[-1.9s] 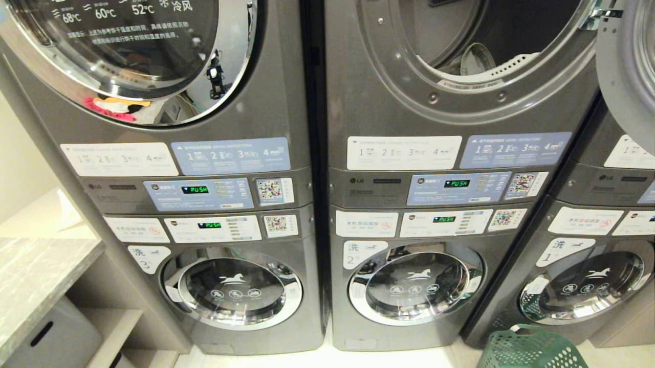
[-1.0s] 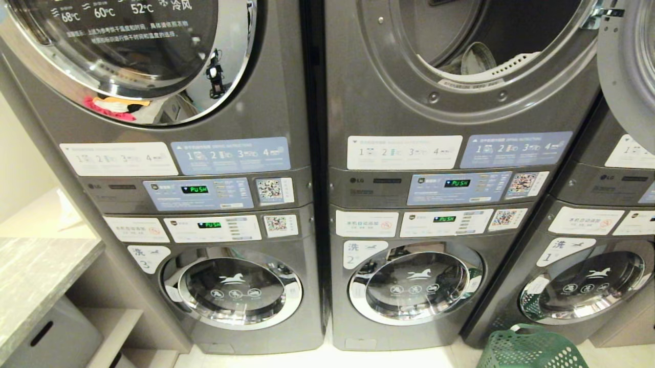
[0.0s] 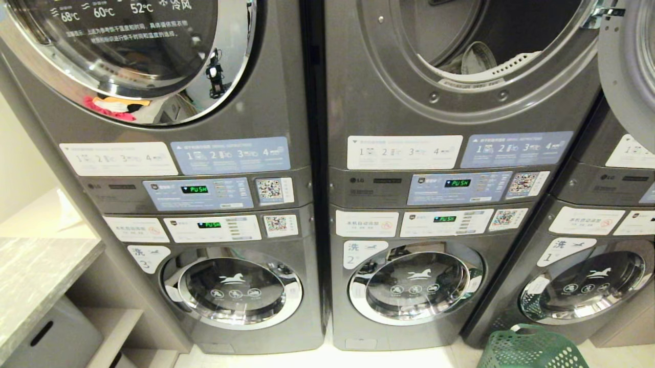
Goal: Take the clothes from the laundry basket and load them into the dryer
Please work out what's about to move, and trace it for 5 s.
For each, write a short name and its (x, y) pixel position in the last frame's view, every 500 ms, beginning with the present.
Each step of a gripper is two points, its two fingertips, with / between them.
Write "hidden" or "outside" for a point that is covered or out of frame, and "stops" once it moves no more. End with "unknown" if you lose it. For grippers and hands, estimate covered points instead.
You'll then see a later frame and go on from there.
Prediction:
round dryer door: (630, 61) (630, 61) (630, 61) (630, 61) (630, 61) (630, 61) (624, 63) (616, 64) (604, 67) (585, 71) (574, 74)

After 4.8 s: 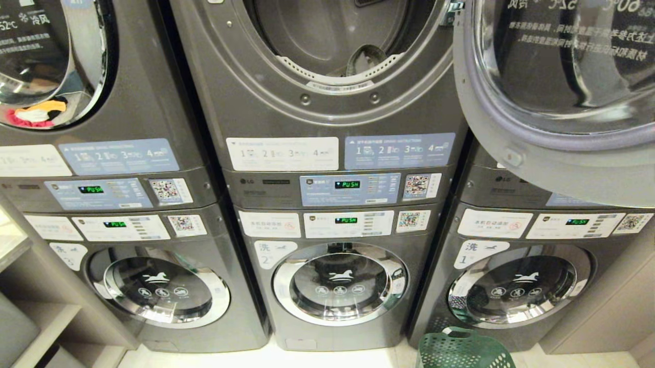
round dryer door: (573, 74) (575, 74) (575, 74) (575, 74) (575, 74) (575, 74) (574, 74) (552, 71) (517, 66) (481, 62) (388, 46)
right gripper: outside outside outside outside outside outside outside outside outside (487, 141)/(494, 128) (369, 127)/(374, 117)

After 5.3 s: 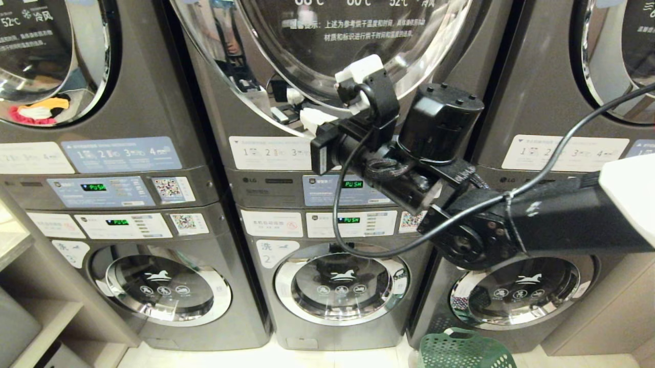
round dryer door: (336, 37) (339, 29) (334, 31) (331, 32) (331, 33) (331, 33) (331, 33) (331, 35) (328, 41) (321, 50) (314, 58)
right gripper: (301, 119)/(305, 110) (330, 80)/(337, 72) (420, 120)/(425, 109) (572, 168)/(579, 159) outside outside outside outside outside outside outside

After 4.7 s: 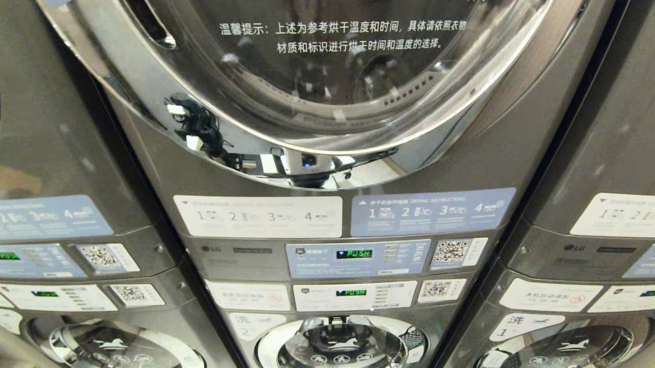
round dryer door: (317, 55) (312, 61) (309, 63) (309, 63) (309, 63) (313, 63) (325, 61) (337, 58) (341, 57) stops

